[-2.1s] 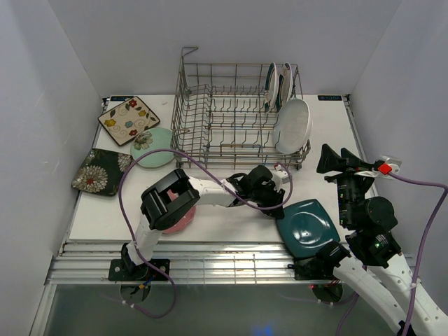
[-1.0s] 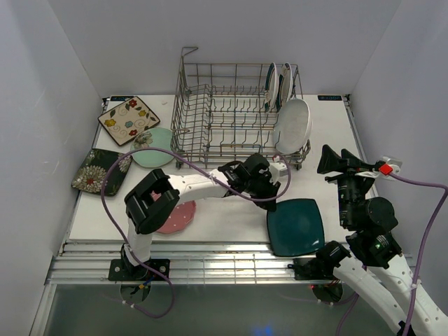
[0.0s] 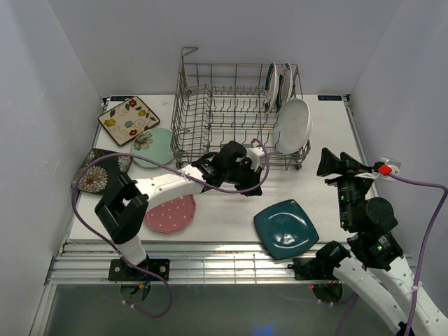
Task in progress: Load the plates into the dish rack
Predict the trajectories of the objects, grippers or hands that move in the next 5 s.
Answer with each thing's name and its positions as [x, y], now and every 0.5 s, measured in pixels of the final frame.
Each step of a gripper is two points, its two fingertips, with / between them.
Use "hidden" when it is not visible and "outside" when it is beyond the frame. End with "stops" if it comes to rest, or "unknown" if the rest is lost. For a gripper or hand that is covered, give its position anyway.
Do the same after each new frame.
left gripper: [262, 193]/[249, 195] [264, 205]/[250, 207] [256, 218]/[241, 218] [251, 232]/[232, 229] [253, 235]/[233, 229] [257, 226]/[238, 222] [262, 218]/[246, 218] [264, 219]/[250, 220] [262, 221]/[253, 223] [262, 222]/[259, 223] [263, 218]/[259, 219]

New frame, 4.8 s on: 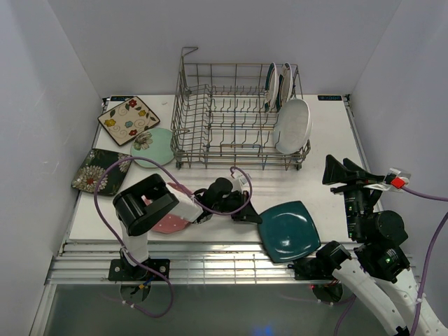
dark teal square plate: [289, 232] [287, 222] [284, 212] [281, 200] [273, 191] [258, 184] [252, 186] [249, 188] [240, 179] [228, 162] [217, 148]
left gripper: [262, 222]/[259, 223] [263, 209]/[259, 211] [263, 199]/[259, 201] [261, 188]/[257, 191] [254, 180]/[251, 183] [241, 174]/[238, 178] [234, 174]/[231, 178] [230, 174]/[227, 178] [220, 165]/[217, 169] [207, 148]/[204, 152] [193, 131]/[191, 135]
right gripper: [328, 155]/[345, 158] [327, 155]/[344, 158] [326, 155]/[343, 159] [325, 156]/[341, 160] [323, 157]/[340, 160] [319, 156]/[336, 160] [302, 157]/[320, 158] [284, 161]/[300, 156] [270, 167]/[287, 154] [259, 169]/[277, 150] [251, 162]/[268, 141]

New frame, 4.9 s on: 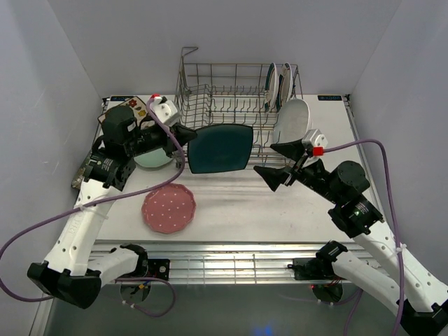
dark teal square plate: [220, 148] [211, 145] [210, 143] [209, 141] [208, 140] [209, 135] [213, 127] [225, 103] [242, 88] [253, 80] [258, 75]
left gripper: [197, 133]/[194, 136] [185, 126]/[183, 129] [183, 121]/[181, 124] [183, 118]/[181, 121] [183, 117]/[181, 120] [181, 111]/[183, 120] [175, 99]/[185, 120] [163, 99]/[181, 119] [156, 107]/[177, 122] [155, 109]/[177, 123] [154, 109]/[176, 122]
right gripper: [253, 167]/[270, 146] [244, 150]/[260, 131] [235, 147]/[245, 136] [234, 144]/[239, 140] [233, 141]/[237, 139] [234, 136]/[238, 134] [235, 128]/[239, 126] [243, 107]/[247, 105] [255, 92]/[259, 91] [255, 80]/[259, 79] [256, 74]/[260, 74]

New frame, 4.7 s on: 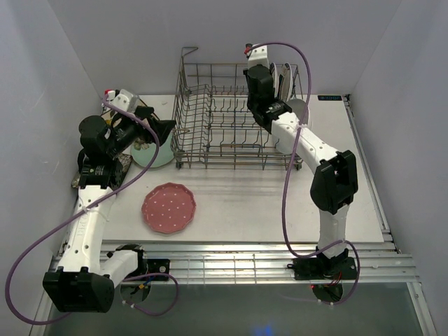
dark teal square plate: [255, 76] [261, 74] [264, 74] [263, 78] [261, 82] [260, 85] [261, 88] stops
right gripper: [253, 75]/[257, 75] [259, 72]/[263, 72] [262, 73]/[266, 73] [260, 79]/[265, 79] [259, 85]/[263, 85] [258, 92]/[262, 92] [256, 94]/[263, 94] [254, 88]/[269, 88] [252, 82]/[275, 83] [257, 87]/[280, 86] [269, 101]/[286, 95]

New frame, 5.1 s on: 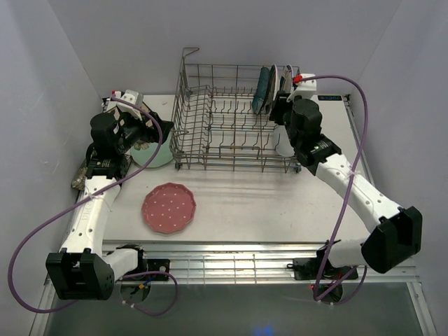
left gripper: [154, 113]/[174, 124] [155, 114]/[174, 125] [157, 114]/[174, 127] [160, 113]/[176, 127] [161, 112]/[179, 127] [164, 108]/[182, 124] [167, 106]/[185, 124] [166, 106]/[183, 123] [159, 107]/[177, 120] [157, 111]/[176, 122] [155, 114]/[174, 125]
right gripper: [272, 105]/[288, 97] [275, 128]/[293, 122] [274, 148]/[292, 140] [268, 163]/[286, 150] [266, 165]/[282, 152] [265, 164]/[279, 149] [265, 163]/[278, 147] [267, 161]/[279, 144] [261, 156]/[277, 142] [238, 175]/[251, 159] [213, 195]/[223, 177]

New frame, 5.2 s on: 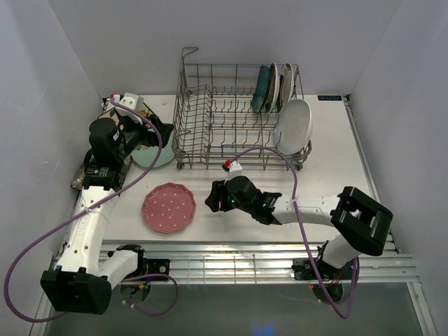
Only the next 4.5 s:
pink polka-dot plate: [169, 208] [169, 208] [169, 208] [169, 208] [168, 208] [168, 208] [167, 209] [173, 208] [180, 207] [190, 205]
left gripper: [155, 116]/[174, 126] [152, 116]/[171, 125] [149, 118]/[168, 124] [147, 120]/[167, 125] [146, 120]/[167, 125] [146, 120]/[167, 125] [146, 120]/[167, 125] [145, 121]/[166, 124] [144, 121]/[165, 124] [141, 122]/[163, 123]
right gripper: [205, 202]/[214, 183] [190, 202]/[199, 181] [184, 203]/[191, 182] [184, 203]/[189, 183] [185, 203]/[189, 183] [186, 202]/[190, 185] [188, 200]/[191, 188] [193, 201]/[194, 193] [199, 202]/[199, 196] [207, 201]/[206, 195]

